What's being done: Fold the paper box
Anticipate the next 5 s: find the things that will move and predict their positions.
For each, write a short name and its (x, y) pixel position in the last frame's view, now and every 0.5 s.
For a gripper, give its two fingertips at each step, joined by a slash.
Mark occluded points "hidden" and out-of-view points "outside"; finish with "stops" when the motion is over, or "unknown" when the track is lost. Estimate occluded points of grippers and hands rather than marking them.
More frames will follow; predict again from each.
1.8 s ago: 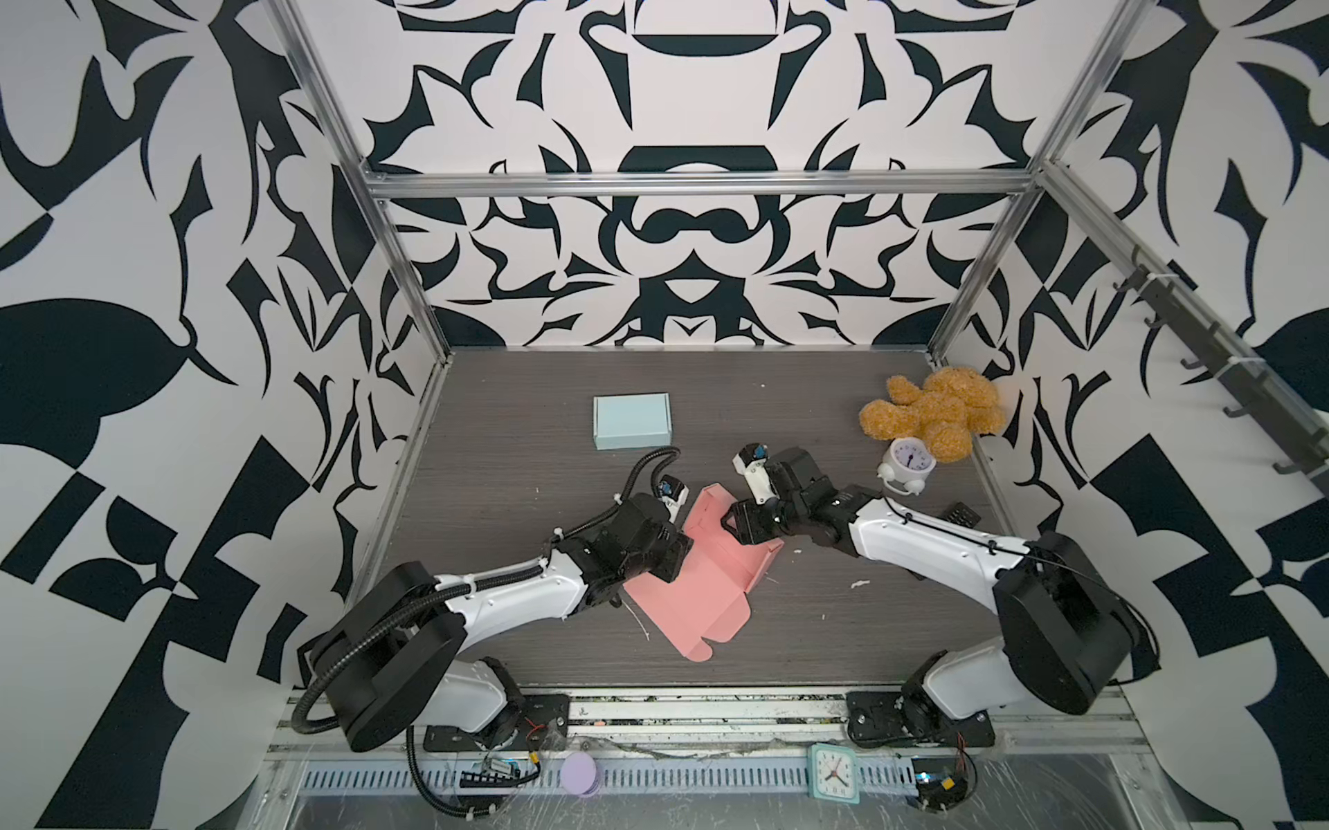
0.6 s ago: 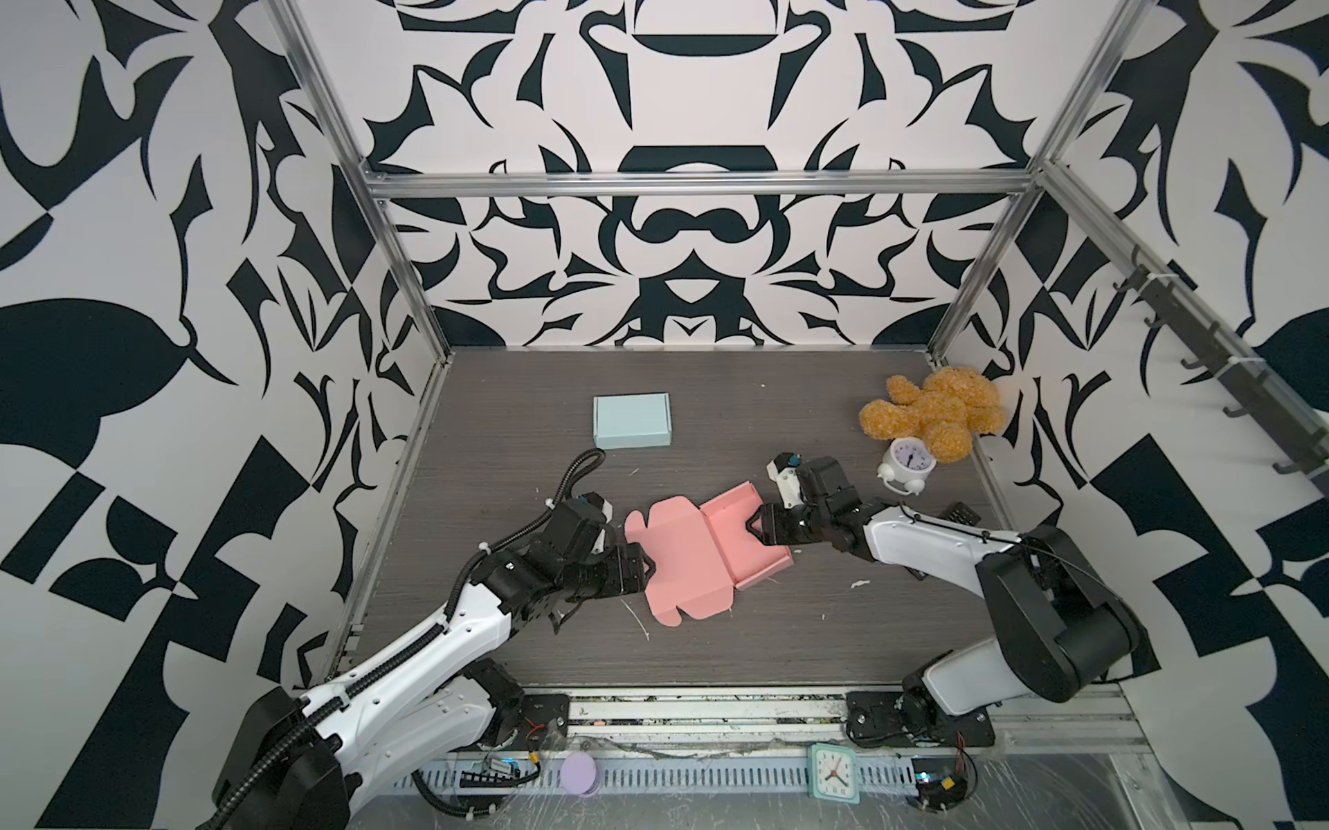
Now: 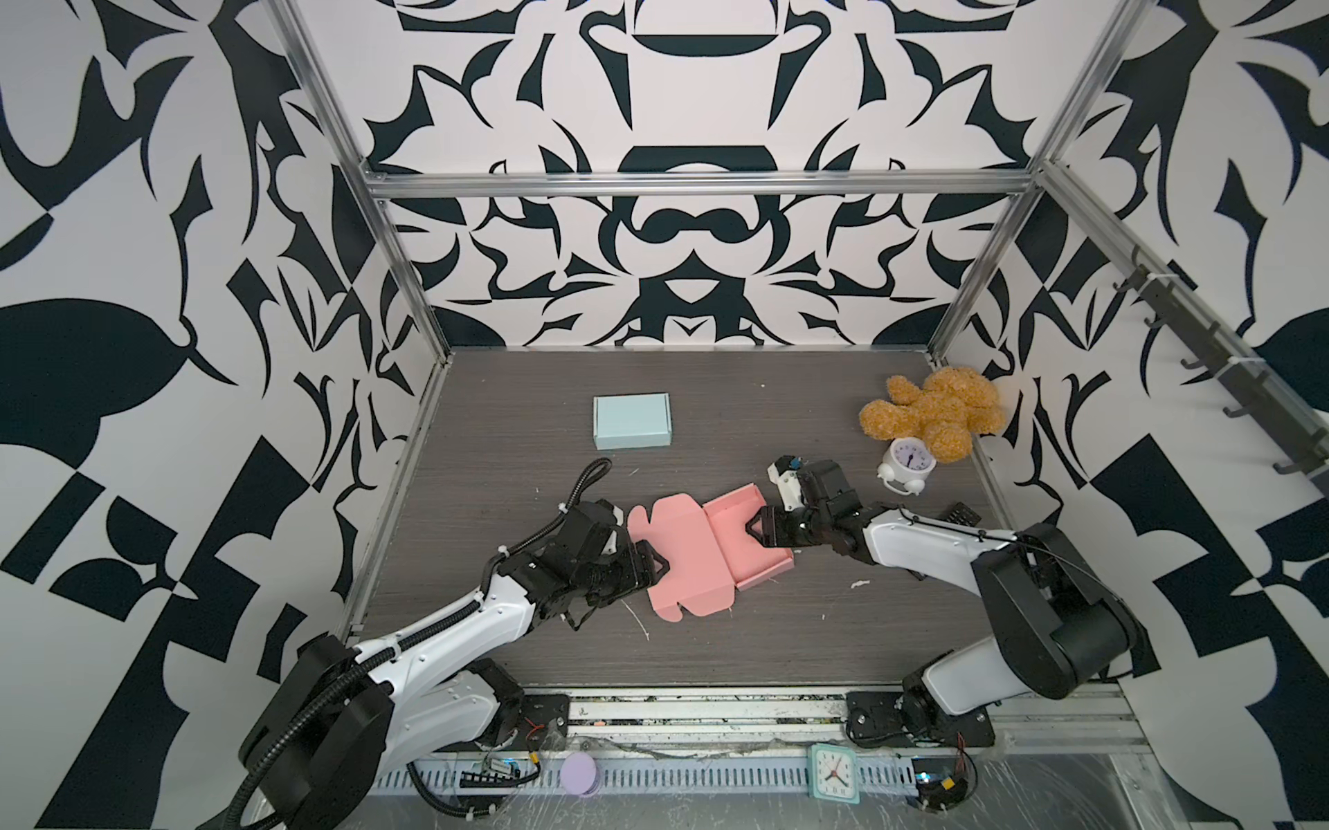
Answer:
pink paper box: (714, 548) (714, 548) (716, 546) (719, 545) (723, 544) (729, 546) (716, 571) (710, 572) (703, 574) (697, 575) (691, 575)
robot's left gripper: (635, 580)/(668, 566) (652, 568)/(670, 557) (661, 559)/(668, 555) (662, 558)/(665, 556) (669, 542)/(671, 542) (694, 527)/(695, 528) (693, 542)/(695, 543) (677, 536)/(679, 537) (673, 535)/(675, 536) (665, 533)/(668, 534) (658, 531)/(662, 533)
robot's right gripper: (747, 527)/(769, 527) (747, 528)/(769, 528) (747, 531)/(771, 532) (751, 529)/(783, 528) (773, 522)/(818, 519) (758, 503)/(799, 496) (730, 509)/(763, 488) (718, 516)/(740, 482) (703, 526)/(718, 491) (701, 523)/(710, 499) (701, 520)/(706, 506)

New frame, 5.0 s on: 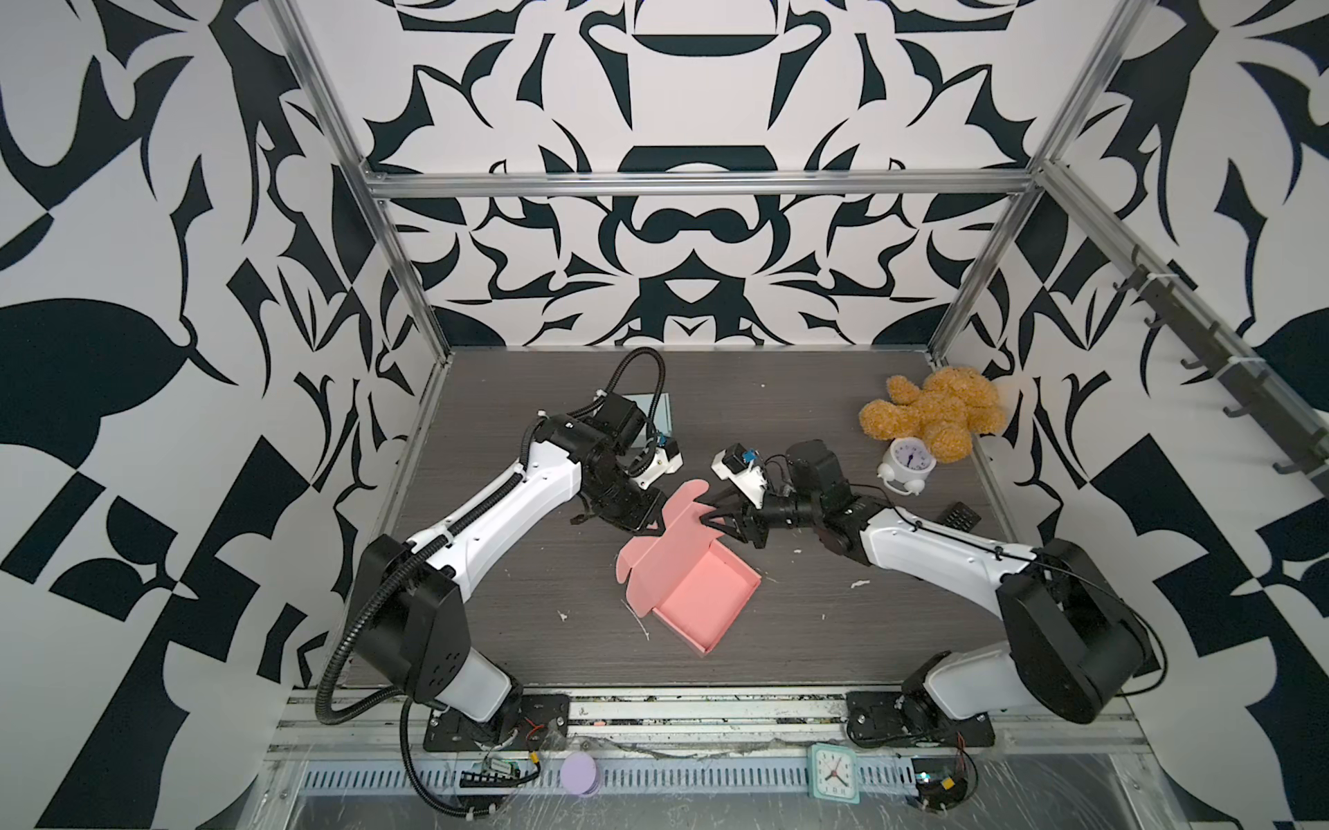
pink paper box: (691, 575) (687, 576) (683, 577) (690, 565) (698, 553) (704, 546) (704, 546) (704, 546) (704, 544) (698, 527) (696, 510)
robot's left gripper: (658, 531)/(662, 533) (658, 532)/(661, 533) (655, 531)/(663, 534) (630, 524)/(664, 536) (623, 528)/(660, 534) (636, 530)/(656, 533) (644, 529)/(655, 530) (646, 532)/(651, 532) (652, 530)/(654, 530) (652, 503)/(655, 504) (656, 486)/(660, 487)
robot's right gripper: (701, 520)/(706, 506) (703, 517)/(707, 510) (705, 515)/(705, 514) (714, 510)/(715, 509) (732, 503)/(733, 502) (746, 504)/(747, 504) (748, 504)/(748, 504) (748, 504)/(749, 503) (749, 505)/(749, 505) (744, 498)/(745, 498) (740, 488)/(742, 487)

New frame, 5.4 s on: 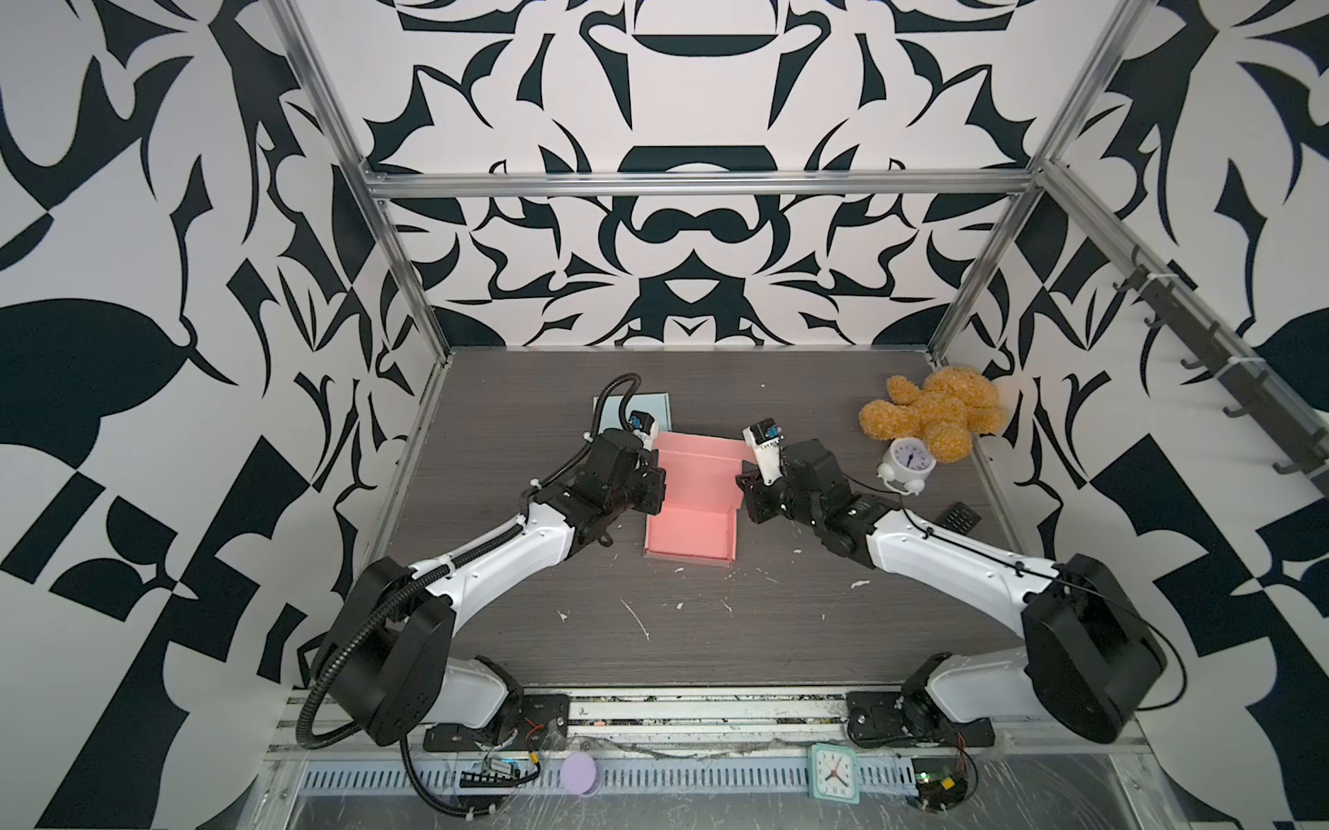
pink paper box: (696, 498) (702, 494) (718, 500) (731, 519) stops
robot's left gripper: (659, 473)/(663, 475) (663, 483)/(667, 484) (675, 495)/(680, 497) (685, 509)/(692, 513) (689, 520)/(700, 527) (678, 529)/(701, 544) (660, 533)/(700, 560) (659, 503)/(705, 523) (658, 495)/(698, 499) (663, 503)/(700, 506) (665, 514)/(699, 516)
robot's right gripper: (736, 480)/(740, 479) (734, 482)/(739, 480) (745, 489)/(750, 486) (755, 506)/(764, 503) (762, 527)/(776, 521) (764, 535)/(784, 528) (775, 534)/(799, 526) (775, 502)/(802, 494) (759, 490)/(786, 483) (753, 496)/(779, 489) (756, 514)/(781, 508)

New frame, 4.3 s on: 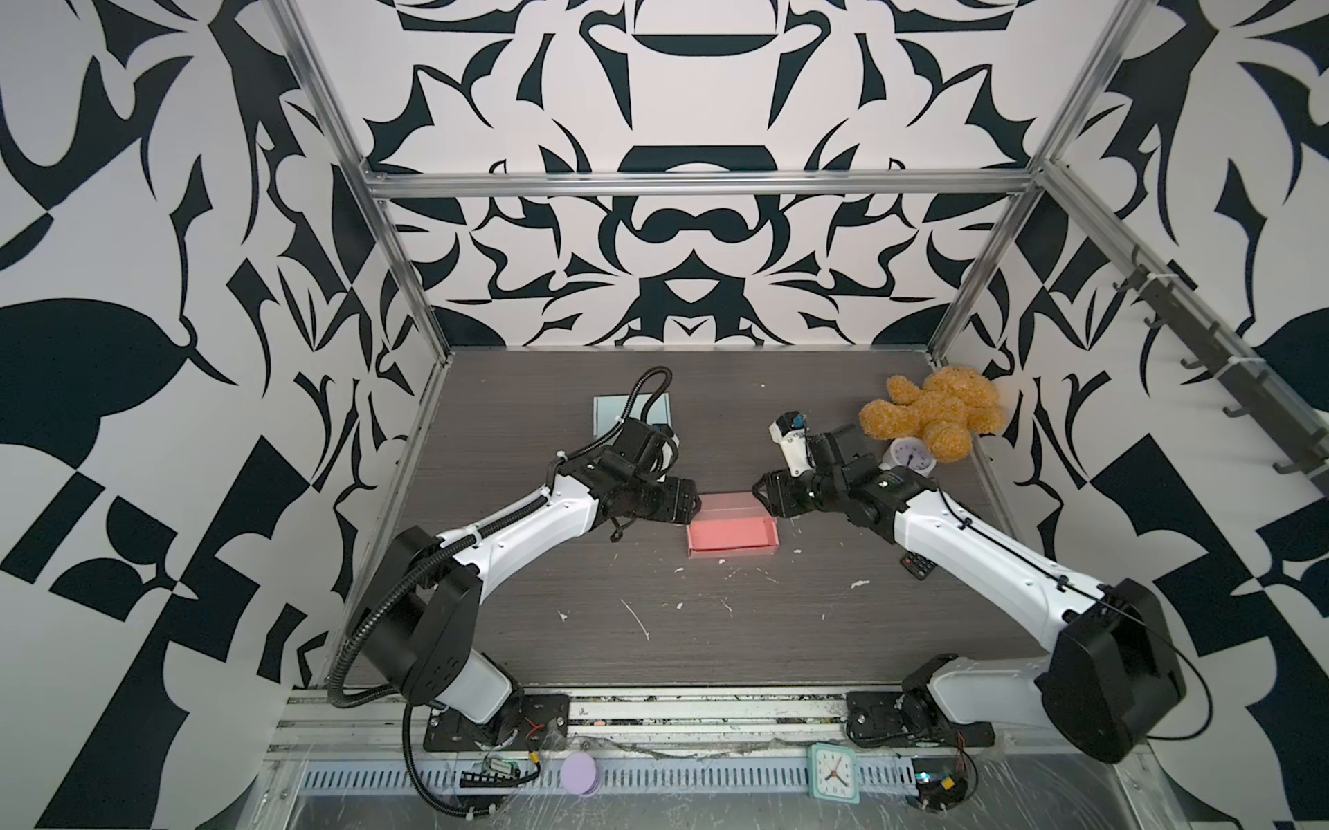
robot's left gripper: (661, 502)/(698, 506) (664, 507)/(700, 510) (665, 519)/(699, 521) (666, 527)/(697, 528) (667, 530)/(697, 531) (669, 533)/(697, 534) (670, 532)/(698, 533) (662, 526)/(695, 528) (669, 543)/(702, 548) (675, 550)/(706, 553) (684, 555)/(714, 557)
robot's right gripper: (754, 490)/(780, 484) (755, 508)/(780, 502) (755, 520)/(780, 514) (755, 529)/(779, 525) (753, 532)/(777, 529) (753, 536)/(777, 532) (753, 536)/(777, 532) (759, 531)/(790, 526) (768, 551)/(801, 547) (760, 559)/(793, 555) (753, 561)/(786, 557)

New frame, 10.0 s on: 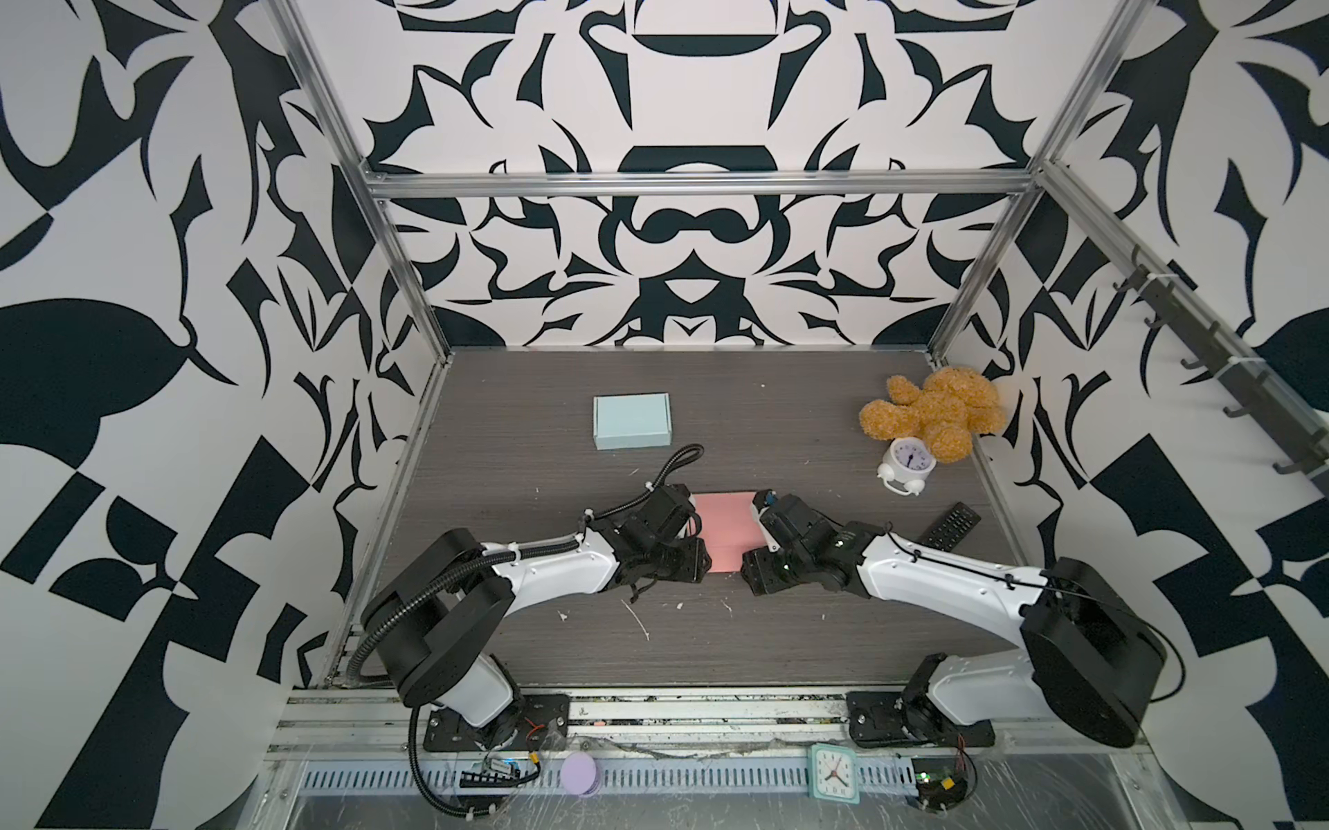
robot's left gripper: (690, 563)/(711, 564) (677, 559)/(711, 561) (664, 542)/(697, 546) (665, 488)/(697, 490) (671, 494)/(698, 494) (679, 510)/(701, 509) (670, 544)/(692, 543) (656, 545)/(687, 545) (665, 578)/(695, 579) (674, 583)/(703, 585) (677, 583)/(705, 584)
robot's right gripper: (743, 573)/(777, 563) (741, 573)/(775, 562) (744, 567)/(781, 555) (753, 540)/(793, 536) (745, 509)/(781, 511) (733, 517)/(765, 519) (721, 529)/(755, 527) (741, 541)/(779, 538) (739, 569)/(778, 563) (728, 577)/(767, 570) (727, 579)/(767, 572)

